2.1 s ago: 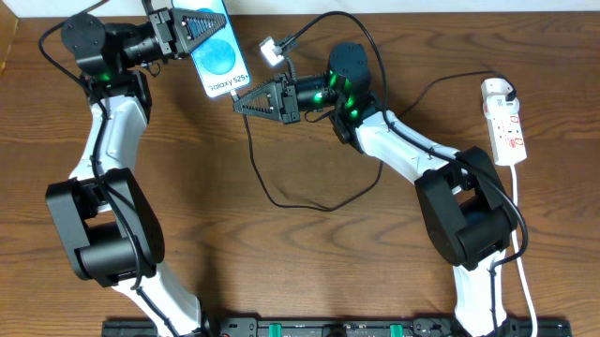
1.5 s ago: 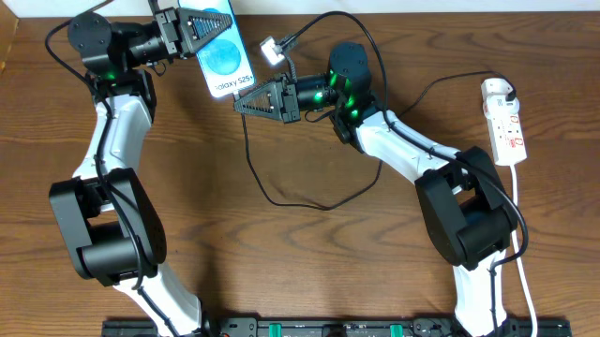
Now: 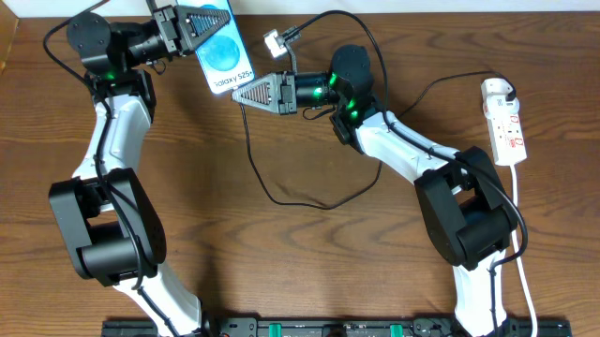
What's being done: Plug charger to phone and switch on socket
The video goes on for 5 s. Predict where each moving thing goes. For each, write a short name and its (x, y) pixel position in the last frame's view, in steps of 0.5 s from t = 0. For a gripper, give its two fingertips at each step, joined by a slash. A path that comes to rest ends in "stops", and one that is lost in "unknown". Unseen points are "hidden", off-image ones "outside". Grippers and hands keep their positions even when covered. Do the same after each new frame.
blue-screen Galaxy smartphone: (216, 41) (219, 47) (217, 48) (210, 49) (202, 49) (215, 64) (227, 80) (237, 93) (249, 105) (271, 122) (291, 140)
black charging cable: (372, 185) (373, 185) (373, 185) (371, 183) (369, 182) (377, 186) (384, 190) (391, 194) (400, 200) (413, 210) (420, 219)
robot's left gripper: (229, 17)/(229, 17) (234, 24)/(234, 24) (233, 26)/(233, 26) (216, 24)/(216, 24) (216, 24)/(216, 24) (218, 30)/(218, 30) (241, 69)/(241, 69) (240, 68)/(240, 68) (251, 88)/(251, 87) (274, 105)/(275, 105) (298, 131)/(299, 131)
robot's right gripper: (234, 96)/(234, 96) (233, 88)/(238, 85) (247, 78)/(251, 74) (284, 69)/(294, 81) (290, 106)/(310, 119) (315, 131)/(346, 140) (325, 110)/(365, 114) (329, 113)/(370, 116) stops

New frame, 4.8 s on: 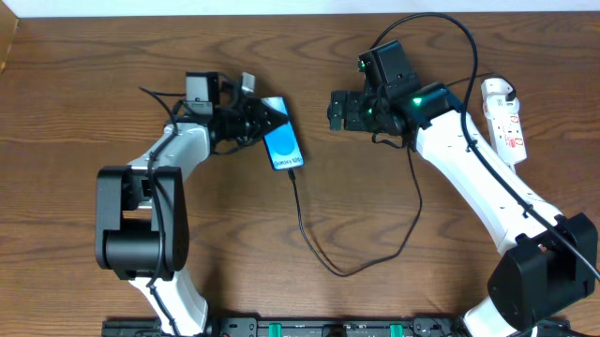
blue-screen Galaxy smartphone: (282, 133) (304, 151) (309, 155) (314, 158) (316, 161) (318, 165) (318, 171) (317, 173) (320, 178) stops
black charging cable: (417, 217) (425, 222) (428, 224) (431, 226) (433, 228) (436, 229) (439, 230) stops
robot's left gripper: (287, 121)/(288, 121) (315, 140)/(316, 140) (322, 145)/(323, 144) (323, 148)/(324, 148) (328, 152)/(329, 152) (327, 154)/(328, 154) (327, 160)/(328, 160) (325, 164)/(326, 164) (326, 169)/(327, 169) (329, 171)/(330, 171) (326, 172)/(334, 170)
robot's right gripper: (329, 112)/(372, 115) (329, 113)/(372, 115) (343, 115)/(390, 121) (354, 110)/(400, 122) (357, 112)/(403, 124) (359, 114)/(405, 128) (360, 115)/(406, 129) (360, 116)/(406, 130) (361, 117)/(407, 131) stops

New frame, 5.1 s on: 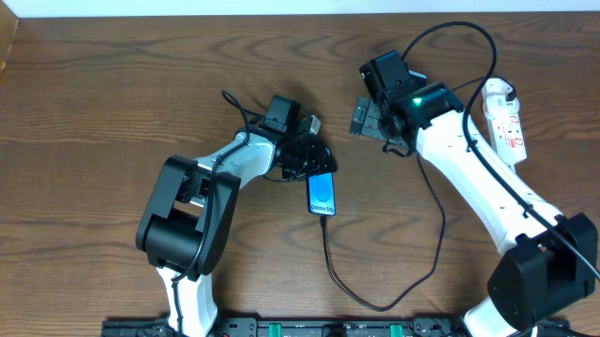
robot's left gripper: (326, 172)/(335, 169) (323, 171)/(345, 164) (321, 170)/(349, 162) (318, 175)/(346, 165) (315, 177)/(344, 167) (308, 178)/(338, 168) (305, 177)/(336, 168) (304, 177)/(335, 168) (301, 178)/(333, 168) (258, 124)/(296, 123) (234, 108)/(277, 110)

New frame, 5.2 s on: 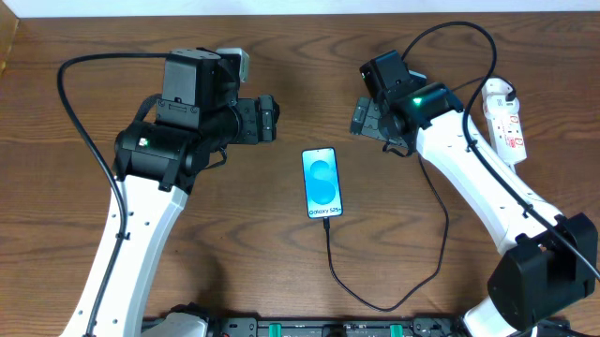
robot's right gripper: (362, 120)/(408, 134) (360, 99)/(408, 110) (462, 42)/(515, 57) (531, 70)/(568, 89) (532, 66)/(568, 82) (517, 81)/(548, 98) (496, 90)/(527, 103) (498, 93)/(533, 104) (488, 98)/(521, 108) (484, 107)/(518, 117) (484, 105)/(516, 116)

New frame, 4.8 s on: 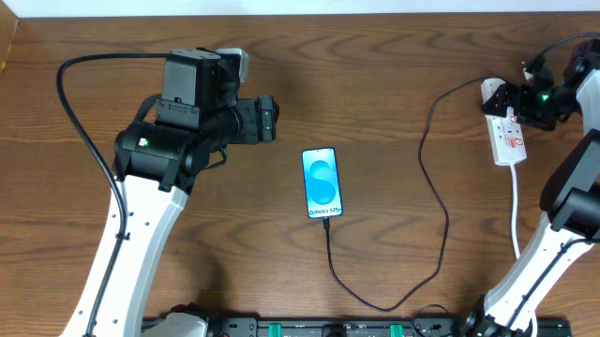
robot's right gripper: (484, 106)/(517, 117) (482, 101)/(512, 113) (482, 100)/(516, 119) (497, 108)/(535, 133) (553, 57)/outside (567, 57)/outside stops

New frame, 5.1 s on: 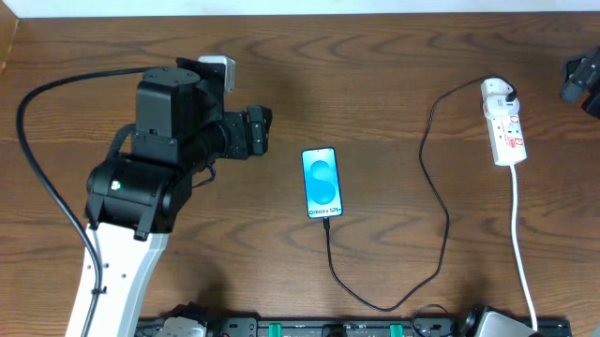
robot's left gripper: (224, 110)/(270, 114) (217, 147)/(260, 149) (201, 159)/(244, 166) (195, 166)/(240, 177) (185, 185)/(229, 190) (175, 189)/(219, 190) stops

